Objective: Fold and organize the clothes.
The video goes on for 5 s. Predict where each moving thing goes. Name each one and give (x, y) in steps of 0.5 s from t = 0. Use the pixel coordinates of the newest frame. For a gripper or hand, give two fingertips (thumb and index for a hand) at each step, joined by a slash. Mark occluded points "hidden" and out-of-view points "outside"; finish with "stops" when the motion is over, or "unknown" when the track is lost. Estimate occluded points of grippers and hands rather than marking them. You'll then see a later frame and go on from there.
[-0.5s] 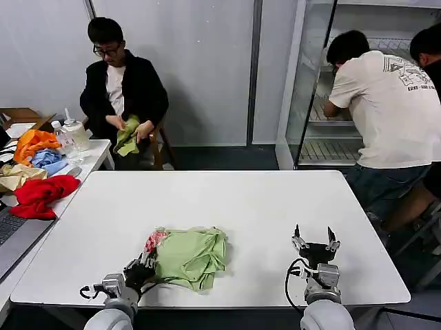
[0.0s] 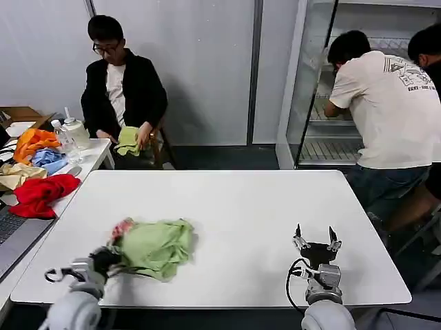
green buttoned shirt with red print: (153, 248) (130, 235) (107, 223) (146, 237) (187, 239) (209, 239) (213, 241) stops
yellow-green garment: (129, 141) (131, 139) (132, 137) (131, 131) (83, 95) hidden hidden hidden hidden hidden hidden
orange garment: (34, 145) (34, 145) (34, 145) (34, 145) (34, 145) (34, 145) (34, 145) (34, 145) (35, 132) (35, 117) (35, 101)
hand of person in black jacket on the left: (113, 138)/(117, 143) (114, 135)/(115, 142) (116, 133)/(114, 140) (120, 130)/(118, 136) (74, 91)/(78, 100) outside outside outside outside outside (14, 56)/(14, 53)
hand of person in black jacket on the right: (136, 138)/(139, 148) (136, 135)/(138, 145) (136, 133)/(137, 142) (139, 127)/(140, 135) (85, 96)/(82, 93) outside outside outside outside outside (23, 77)/(22, 72)
hand of person in white T-shirt on the left: outside outside outside outside outside (325, 113)/(318, 114) (325, 117)/(316, 115) (336, 140)/(332, 142) (352, 145)/(350, 150) (369, 147)/(367, 153) (386, 148)/(385, 156)
hand of person in black T-shirt: outside outside outside outside outside outside (360, 114)/(355, 116) outside outside outside (395, 96)/(389, 94)
robot's left gripper: (119, 239)/(120, 239) (75, 199)/(76, 199) (99, 195)/(100, 195) (172, 228)/(172, 228) (218, 232)/(219, 232) (231, 233)/(253, 233) (225, 215)/(248, 214) (182, 202)/(206, 203) (133, 202)/(158, 201) (100, 203)/(126, 200) (91, 205)/(118, 201)
robot's right gripper: (298, 223)/(325, 225) (297, 225)/(323, 227) (296, 225)/(323, 227) (297, 226)/(324, 228) (298, 226)/(324, 228) (296, 226)/(322, 228) (292, 225)/(318, 226) (287, 211)/(313, 211) (292, 209)/(319, 208) (291, 216)/(317, 216) (295, 215)/(322, 214)

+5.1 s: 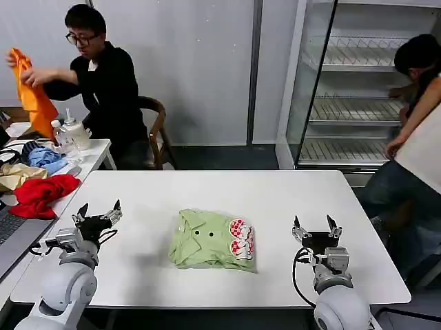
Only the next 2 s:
orange garment: (35, 98) (54, 102) (73, 106) (72, 104) (45, 93)
hand of person in black jacket on the left: (14, 56)/(14, 53) (33, 56)/(28, 52) (51, 57)/(43, 52) (52, 80)/(53, 78) (22, 77)/(21, 75)
hand of person in black jacket on the right: (23, 77)/(22, 72) (44, 77)/(43, 72) (66, 77)/(64, 72) (69, 89)/(67, 83) (74, 114)/(70, 108)
hand of person in white T-shirt on the left: (389, 148)/(389, 157) (396, 150)/(395, 159) (402, 152)/(401, 161) (401, 152)/(400, 161) (395, 150)/(394, 158)

